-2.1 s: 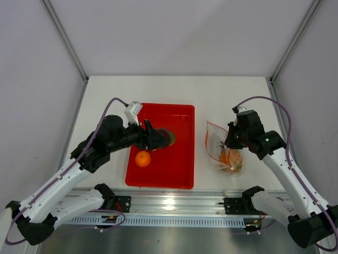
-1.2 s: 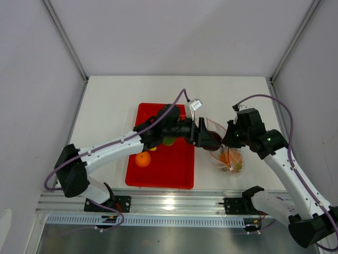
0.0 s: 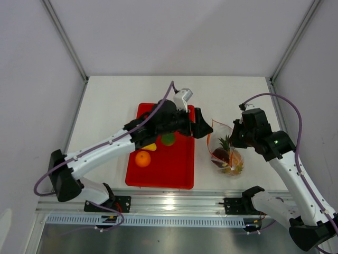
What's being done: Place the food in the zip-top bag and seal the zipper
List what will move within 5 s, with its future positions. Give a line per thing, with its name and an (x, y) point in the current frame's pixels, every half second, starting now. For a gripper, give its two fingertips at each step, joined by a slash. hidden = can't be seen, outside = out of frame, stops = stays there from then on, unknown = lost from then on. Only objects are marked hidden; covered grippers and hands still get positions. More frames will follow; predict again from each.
clear zip-top bag with orange zipper: (224, 149) (225, 147) (225, 142) (224, 144) (224, 145) (234, 138) (235, 150) (232, 150) stops
dark red apple: (220, 157) (220, 156) (219, 150) (217, 151) (217, 153) (231, 148) (230, 160) (225, 156) (224, 157) (224, 157) (222, 153)
toy pineapple: (232, 158) (231, 157) (229, 151) (229, 152) (229, 152) (236, 147) (242, 158) (237, 160) stops
robot's left gripper: (197, 126)/(212, 130) (177, 134)/(193, 137) (197, 144)/(211, 148) (207, 140)/(212, 142) (207, 146)/(219, 150) (227, 143)/(227, 143) (218, 160)/(218, 160) (210, 149)/(218, 154) (230, 141)/(232, 144) (226, 159)/(228, 160) (219, 157)/(225, 159)
robot's right gripper: (230, 140)/(230, 140) (229, 140)/(229, 140) (228, 138)/(228, 138) (229, 133)/(229, 133) (228, 134)/(228, 134) (245, 129)/(245, 129) (239, 138)/(239, 138) (237, 137)/(237, 137) stops

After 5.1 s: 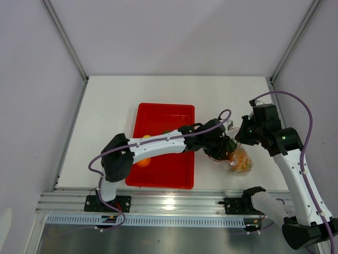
clear zip-top bag with orange zipper: (231, 152) (231, 152) (229, 152) (227, 153) (227, 154) (227, 154) (228, 153) (228, 153) (229, 153) (227, 153) (221, 152)
dark red apple: (221, 153) (221, 150) (222, 154) (218, 156) (218, 158) (218, 158) (219, 158) (219, 158) (220, 157) (219, 157) (212, 154)
green lime: (168, 138) hidden (168, 138) (168, 138) (168, 138) (168, 138) (169, 138) (176, 137) (193, 134) (218, 148) (219, 151)
toy pineapple: (239, 159) (237, 159) (238, 160) (237, 160) (238, 161) (238, 161) (239, 161) (239, 161) (240, 160) (238, 160) (230, 161)
robot's left gripper: (219, 155)/(225, 158) (206, 143)/(216, 147) (184, 125)/(201, 131) (159, 134)/(176, 132) (158, 134)/(175, 132) (155, 135)/(172, 132) (160, 137)/(175, 134) (165, 136)/(175, 134) (191, 130)/(200, 131) (214, 142)/(222, 146) (215, 147)/(224, 149)
robot's right gripper: (236, 137)/(236, 137) (236, 138)/(236, 138) (234, 139)/(234, 139) (228, 142)/(228, 142) (229, 145)/(229, 145) (228, 144)/(228, 144) (228, 142)/(228, 142) (226, 143)/(226, 143) (228, 142)/(228, 142) (227, 140)/(227, 140) (225, 139)/(225, 139)

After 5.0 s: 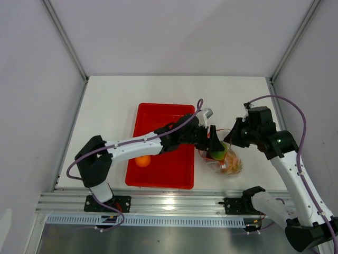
clear zip-top bag with orange zipper: (221, 152) (222, 151) (221, 151) (221, 151) (221, 151) (221, 151) (221, 151) (221, 152) (221, 153) (218, 153) (214, 152)
dark red apple: (212, 155) (213, 152) (214, 152) (214, 153) (213, 153) (213, 153) (213, 153) (213, 154) (213, 155) (208, 157) (204, 153)
green lime: (219, 151) (226, 153) (226, 154) (225, 155) (225, 156) (225, 156) (225, 156) (225, 156) (224, 156) (221, 156) (216, 153)
yellow pear: hidden hidden (147, 144) (147, 144) (147, 144) (148, 143) (150, 140) (172, 129) (201, 133) (216, 140) (212, 139)
toy pineapple: (230, 161) (229, 161) (227, 161) (226, 161) (226, 162) (227, 162) (227, 162) (227, 162) (227, 163) (224, 164) (219, 164)
robot's left gripper: (214, 147)/(223, 149) (212, 149)/(226, 152) (193, 135)/(208, 139) (151, 134)/(169, 130) (142, 143)/(158, 135) (139, 147)/(152, 137) (143, 144)/(153, 137) (163, 129)/(175, 127) (200, 129)/(209, 135) (212, 133)/(222, 143) (207, 135)/(219, 143)

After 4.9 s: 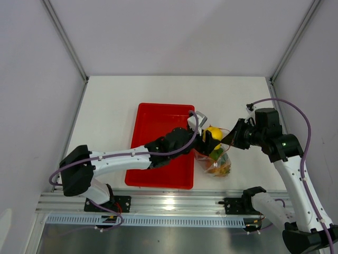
clear zip-top bag with orange zipper: (214, 152) (216, 152) (218, 152) (215, 153) (214, 153) (215, 153) (217, 154) (217, 155) (218, 153) (225, 140) (229, 150)
dark red apple: (204, 153) hidden hidden hidden hidden hidden hidden hidden hidden (216, 133) (222, 146)
green lime: (216, 153) (217, 155) (218, 155) (215, 156) (215, 156) (216, 157) (220, 160) (221, 162) (222, 162) hidden (232, 167)
yellow pear: (213, 137) (208, 152) (208, 153) (206, 152) (205, 151) (206, 152) (207, 153) (206, 155) (208, 156) (225, 152) (220, 155)
toy pineapple: (219, 165) (223, 160) (227, 159) (222, 161) (221, 162) (223, 162) (228, 162) (227, 162) (227, 161) (218, 148) (236, 157)
robot's left gripper: (208, 133)/(219, 141) (204, 148)/(214, 157) (201, 151)/(213, 160) (189, 141)/(206, 150) (189, 141)/(199, 145) (192, 141)/(199, 144) (195, 146)/(199, 147) (196, 148)/(197, 148) (201, 153)/(201, 154) (221, 138)/(221, 138) (212, 149)/(212, 149)
robot's right gripper: (222, 141)/(222, 141) (222, 140)/(222, 140) (221, 140)/(221, 140) (221, 141)/(221, 141) (221, 141)/(221, 141) (221, 141)/(221, 141) (221, 142)/(221, 142) (221, 142)/(221, 142) (221, 142)/(221, 142) (240, 130)/(240, 130) (235, 140)/(235, 140)

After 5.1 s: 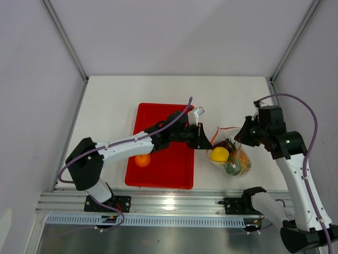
clear zip-top bag with orange zipper: (229, 151) (219, 148) (228, 152) (227, 152) (227, 153) stops
dark red apple: (223, 148) (207, 149) (222, 148) stops
green lime: (232, 167) (223, 164) (232, 166) (231, 167) (230, 168) stops
yellow pear: (220, 156) (212, 153) (218, 157) (217, 157) (216, 158) stops
orange: (143, 159) (143, 159) (143, 159) (143, 159) (143, 159) (143, 159) (143, 159) (145, 157) (151, 154) (168, 143) (201, 142)
toy pineapple: (239, 158) (222, 152) (238, 158) (238, 159) stops
robot's left gripper: (213, 148)/(213, 148) (213, 146)/(213, 146) (212, 148)/(212, 148) (199, 146)/(207, 149) (165, 140)/(183, 141) (141, 154)/(159, 149) (135, 159)/(152, 153) (137, 160)/(154, 153) (141, 159)/(154, 153) (160, 146)/(173, 144) (206, 140)/(212, 147)

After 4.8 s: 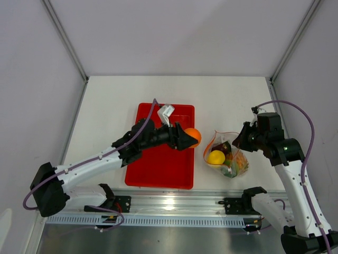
clear zip-top bag with orange zipper: (226, 154) (225, 154) (224, 154) (224, 154) (226, 154) (225, 153) (231, 148) (231, 149) (223, 154) (222, 146) (221, 144)
dark red apple: (220, 150) (219, 149) (218, 149) (218, 149) (220, 149) (215, 152) (218, 147) (219, 147) (207, 154) (207, 145) (207, 142)
green lime: (229, 168) (227, 169) (226, 169) (227, 168) (229, 168) (229, 170) (237, 161) (240, 160) (232, 168) (230, 160) (227, 160)
yellow pear: (215, 158) (213, 159) (212, 159) (212, 159) (214, 159) (215, 160) (222, 156) (224, 155) (217, 159) (216, 152) (214, 149)
orange: (192, 138) (212, 147) (225, 155) (227, 159) (229, 158) (232, 158) (237, 147) (235, 142) (226, 147) (225, 141) (226, 141)
toy pineapple: (237, 160) (236, 161) (234, 161) (234, 161) (235, 161) (230, 162) (238, 155) (238, 156) (222, 166) (221, 159) (219, 161)
robot's left gripper: (188, 136)/(197, 141) (218, 148)/(224, 155) (214, 149)/(225, 156) (201, 139)/(214, 147) (203, 158)/(206, 159) (220, 152)/(220, 152) (215, 159)/(215, 159) (222, 157)/(222, 157) (223, 149)/(223, 149) (217, 141)/(217, 141) (215, 133)/(215, 133)
robot's right gripper: (233, 142)/(233, 142) (232, 140)/(232, 140) (232, 142)/(232, 142) (232, 142)/(232, 142) (233, 143)/(233, 143) (242, 135)/(242, 135) (236, 140)/(236, 140) (236, 138)/(236, 138) (231, 143)/(231, 143) (225, 147)/(239, 148) (229, 148)/(239, 149)

